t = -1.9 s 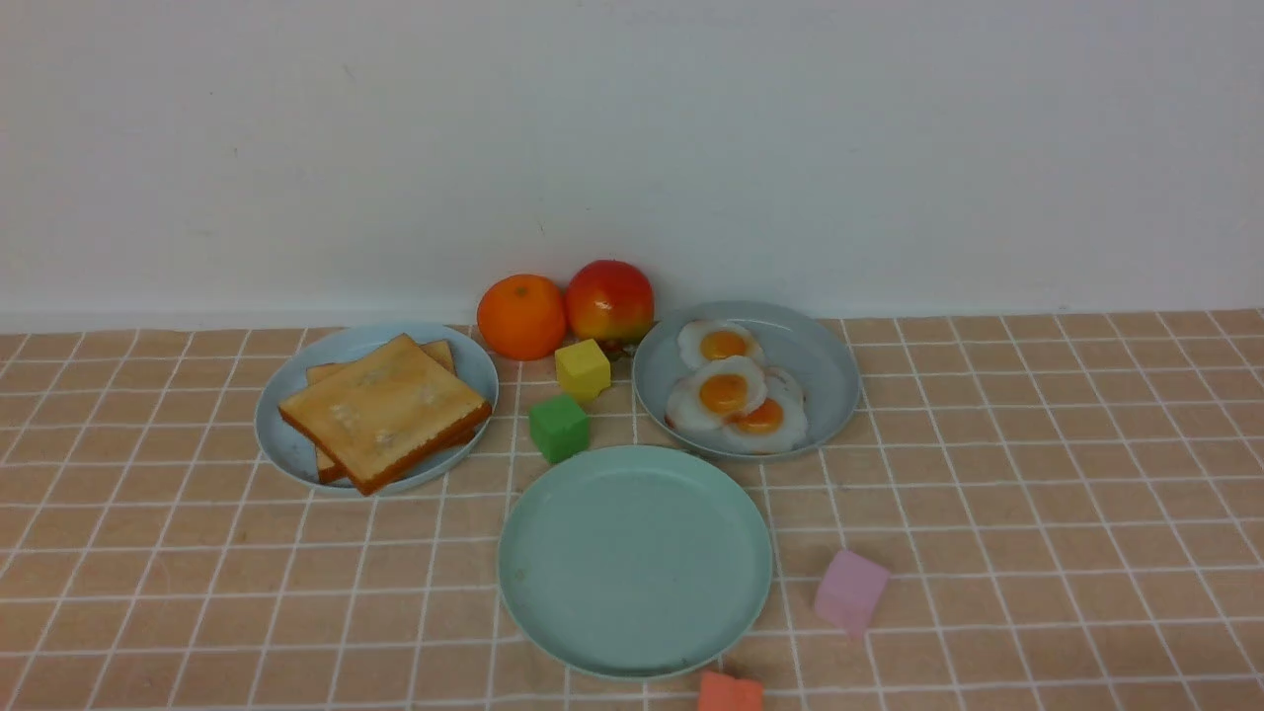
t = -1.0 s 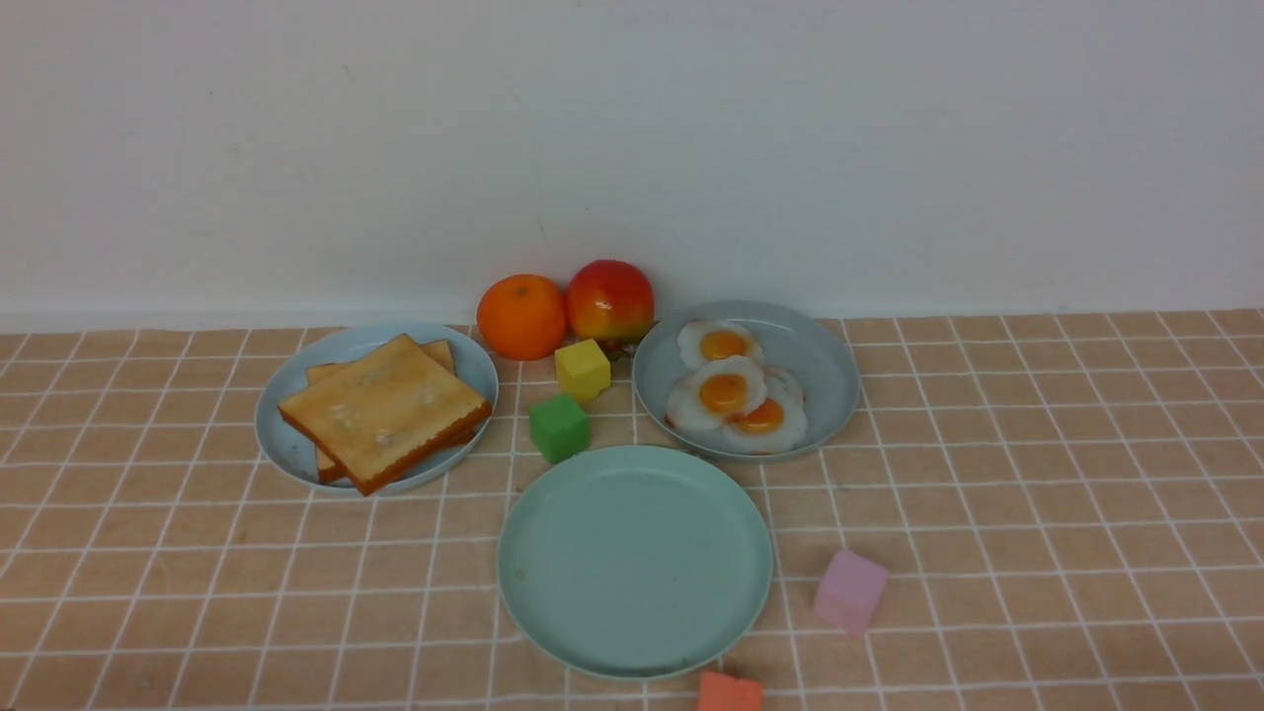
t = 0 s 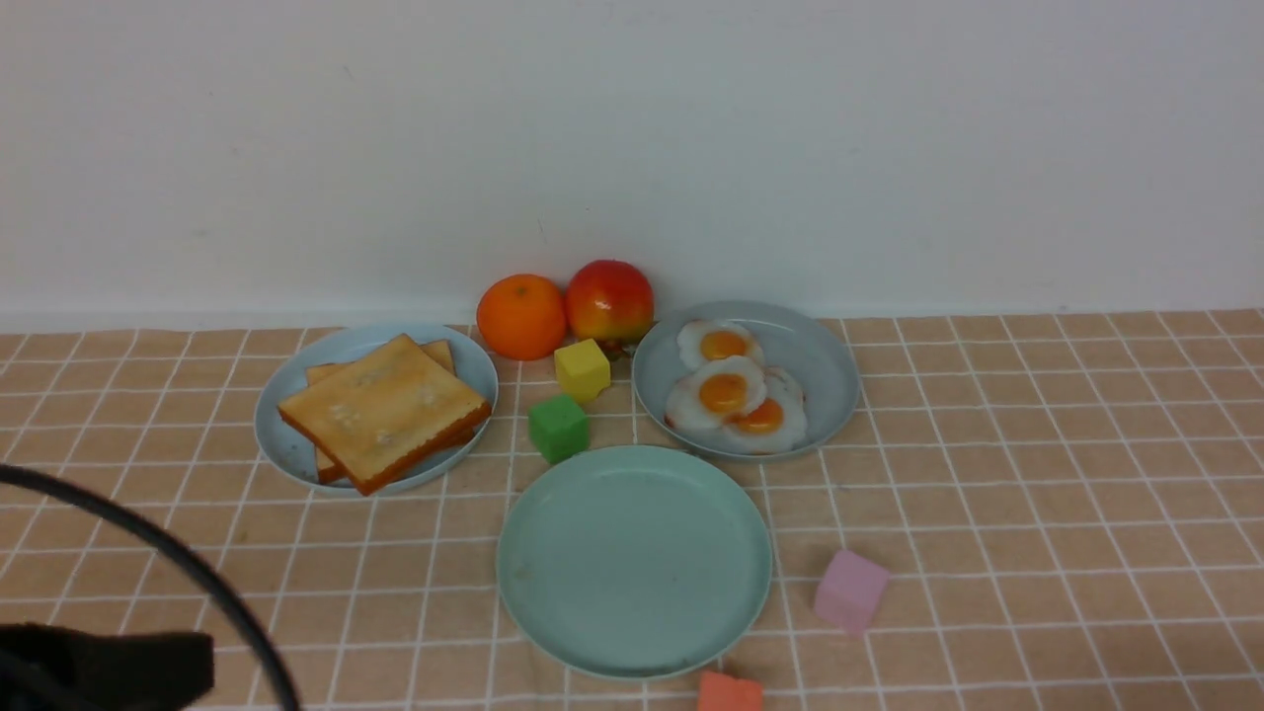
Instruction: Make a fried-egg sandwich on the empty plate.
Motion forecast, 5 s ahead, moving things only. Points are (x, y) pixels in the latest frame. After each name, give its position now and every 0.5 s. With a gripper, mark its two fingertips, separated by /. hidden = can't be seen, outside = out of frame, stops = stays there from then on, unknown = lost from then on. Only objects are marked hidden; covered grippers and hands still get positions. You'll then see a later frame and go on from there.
slice of toast: (385, 411) (385, 411) (385, 411) (397, 408) (457, 395) (519, 403) (585, 491) (642, 567) stops
robot's left gripper: (186, 656)/(186, 656) (322, 553)/(322, 553) (376, 390)/(407, 410) (392, 414)/(436, 454) (400, 426)/(417, 441) (603, 479)/(618, 500) (666, 568)/(675, 592) (622, 524)/(677, 598) (392, 549)/(392, 549) (293, 601)/(293, 601) (316, 602)/(316, 602)
robot's right gripper: outside outside outside outside outside outside outside outside (990, 480)/(1035, 486) (799, 383)/(837, 391) (740, 371)/(777, 381)

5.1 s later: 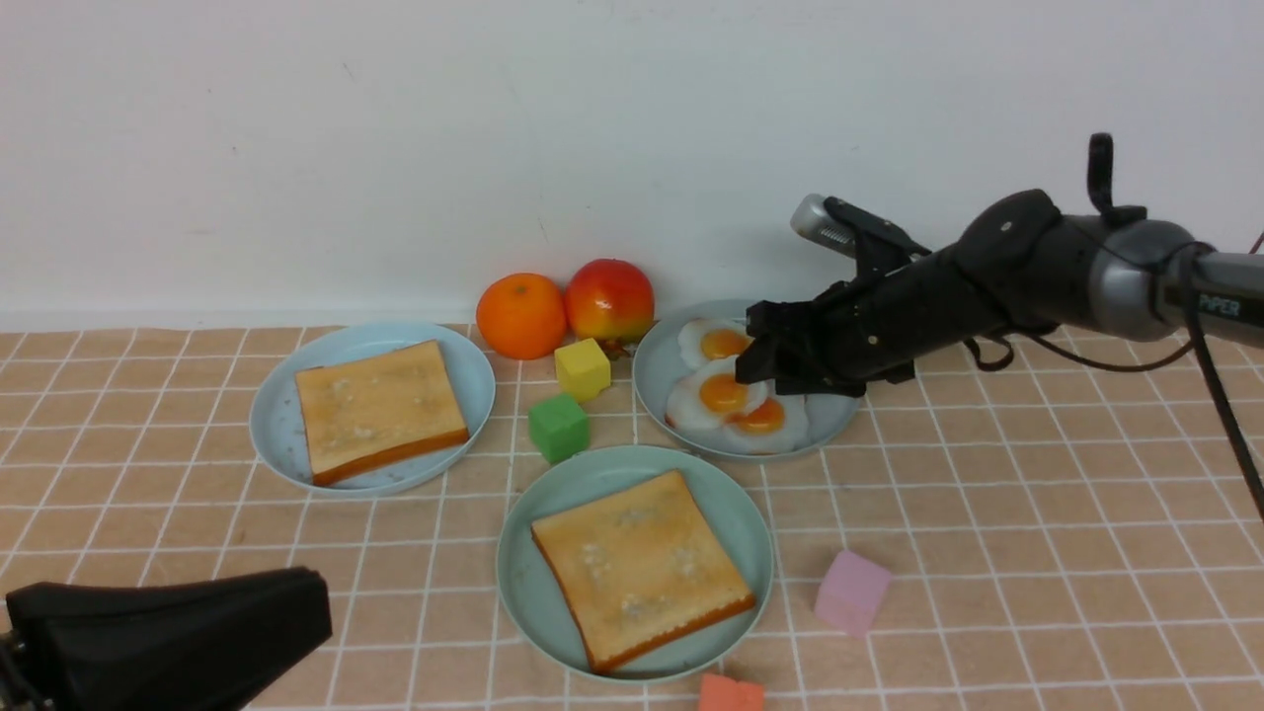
fried egg: (717, 393) (715, 391) (707, 402) (676, 456) (645, 510) (623, 553) (635, 555) stops
robot's left gripper: (316, 602)/(316, 602) (317, 603)/(317, 603) (317, 603)/(317, 603) (301, 615)/(301, 615) (253, 669)/(254, 670) (252, 668)/(253, 669) (258, 677)/(261, 679) (432, 574)/(432, 574) (372, 441)/(372, 441) (362, 414)/(386, 451) (379, 437)/(396, 473)
robot's right gripper: (736, 372)/(773, 383) (728, 371)/(764, 386) (728, 372)/(754, 382) (727, 356)/(733, 359) (669, 478)/(676, 480) (648, 509)/(656, 512) (668, 483)/(712, 505) (961, 410)/(964, 410) (1199, 531)/(1202, 530) (1247, 574)/(1249, 572) (1243, 562)/(1246, 561)

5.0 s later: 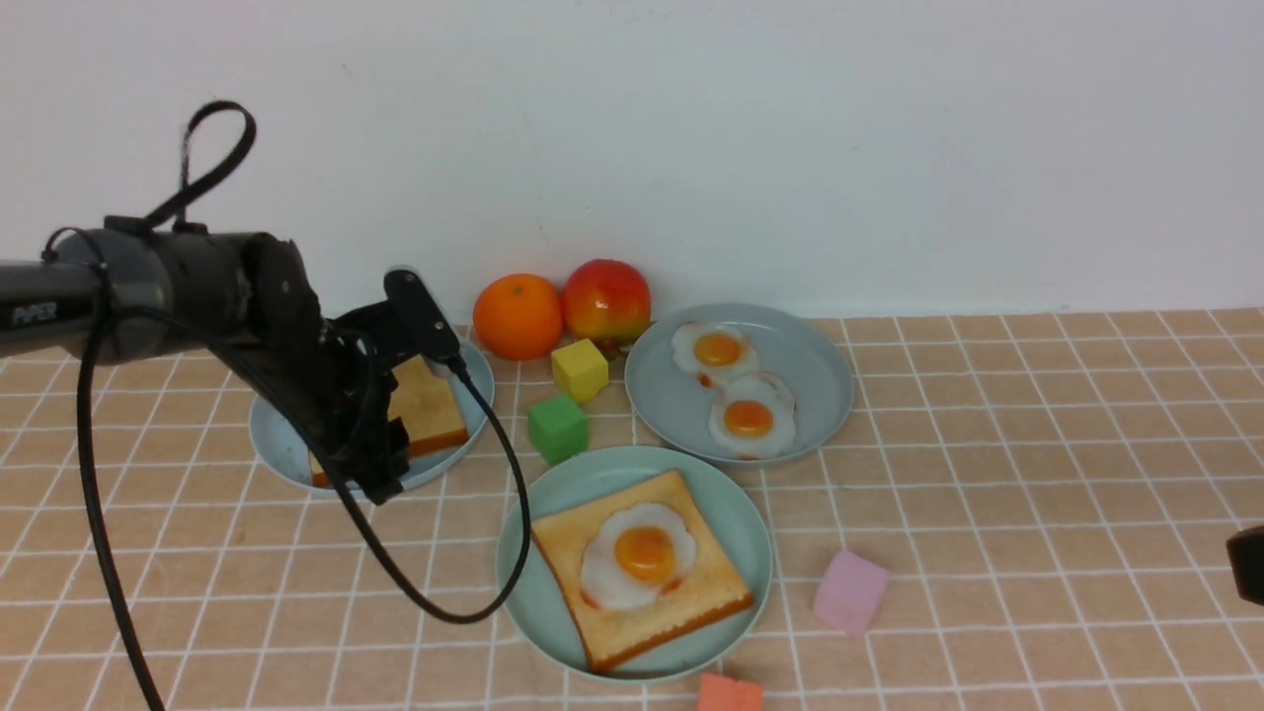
slice of toast: (381, 411) (381, 407) (529, 460) (623, 507) (635, 546) (640, 561) stops
robot's left gripper: (379, 437)/(396, 473) (383, 440)/(385, 443) (522, 410)/(524, 412) (658, 555)/(660, 559) (658, 597)/(659, 600) (661, 602)/(669, 619) (647, 578)/(667, 626) (552, 418)/(552, 418) (322, 653)/(322, 653) (312, 679)/(312, 679) (313, 683)/(313, 683)
robot's right gripper: (1243, 562)/(1246, 561) (1235, 591)/(1238, 589) (1260, 593)/outside outside outside outside outside outside outside outside outside

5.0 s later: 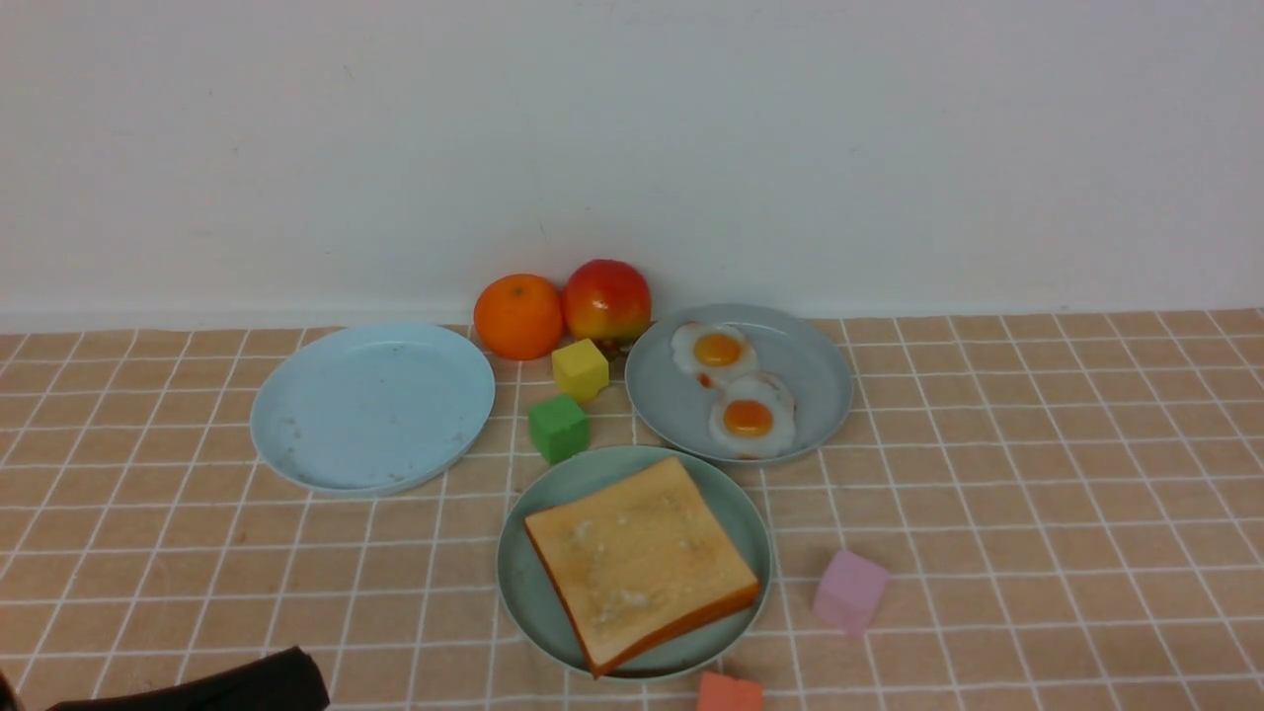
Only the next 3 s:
robot's left gripper: (313, 683)/(313, 683) (314, 687)/(314, 687) (314, 687)/(314, 687) (315, 696)/(318, 699) outside outside outside

